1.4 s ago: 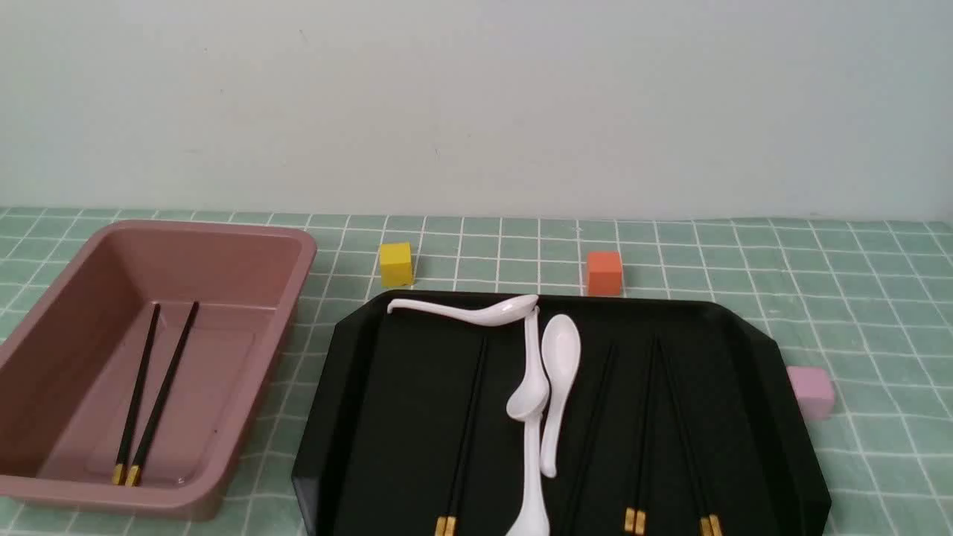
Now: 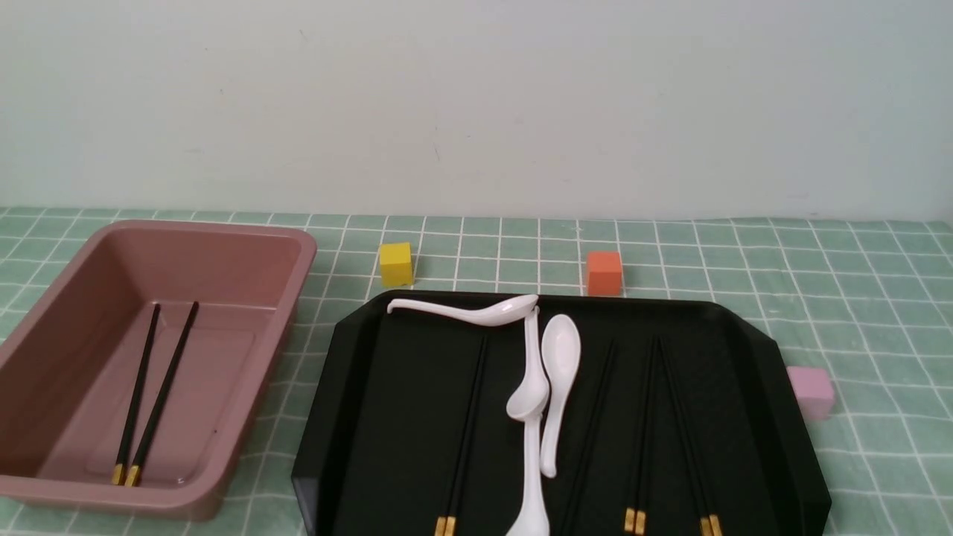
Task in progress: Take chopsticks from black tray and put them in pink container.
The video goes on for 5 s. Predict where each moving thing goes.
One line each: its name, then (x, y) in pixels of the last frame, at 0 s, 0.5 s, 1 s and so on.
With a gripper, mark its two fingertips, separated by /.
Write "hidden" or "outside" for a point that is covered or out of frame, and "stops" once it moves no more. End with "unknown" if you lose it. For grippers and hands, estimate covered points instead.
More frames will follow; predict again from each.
black chopstick with gold end: (462, 435) (462, 435) (462, 435) (462, 435) (462, 435) (461, 427) (456, 390) (452, 353) (423, 305) (291, 314) (159, 323)
black chopstick with gold end: (469, 435) (469, 435) (469, 435) (469, 435) (469, 435) (468, 427) (464, 391) (459, 354) (431, 306) (299, 315) (167, 323)
robot's left gripper: outside outside (122, 500)/(122, 500) outside (382, 516)/(399, 515) (441, 489)/(491, 495) (438, 509)/(486, 519) (456, 509)/(471, 513) (389, 365)/(407, 369) (121, 336)/(141, 333) (146, 401)/(167, 398)

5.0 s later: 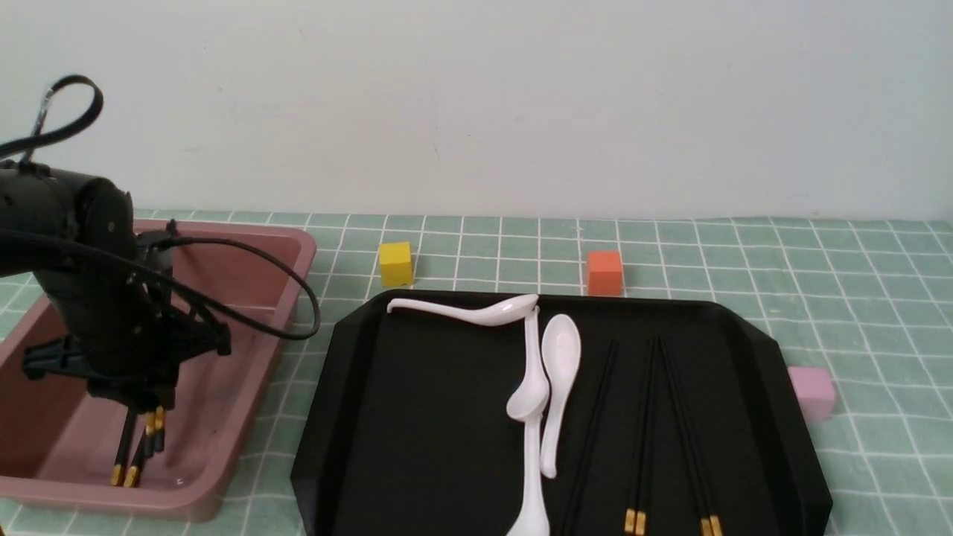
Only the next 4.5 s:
black chopstick with gold end: (159, 323) (159, 357) (159, 390) (159, 404) stops
black chopstick with gold end: (167, 323) (174, 348) (180, 373) (183, 383) stops
robot's left gripper: (146, 401)/(167, 398) (141, 400)/(157, 398) (93, 412)/(93, 412) (33, 528)/(33, 528) outside outside outside outside stops

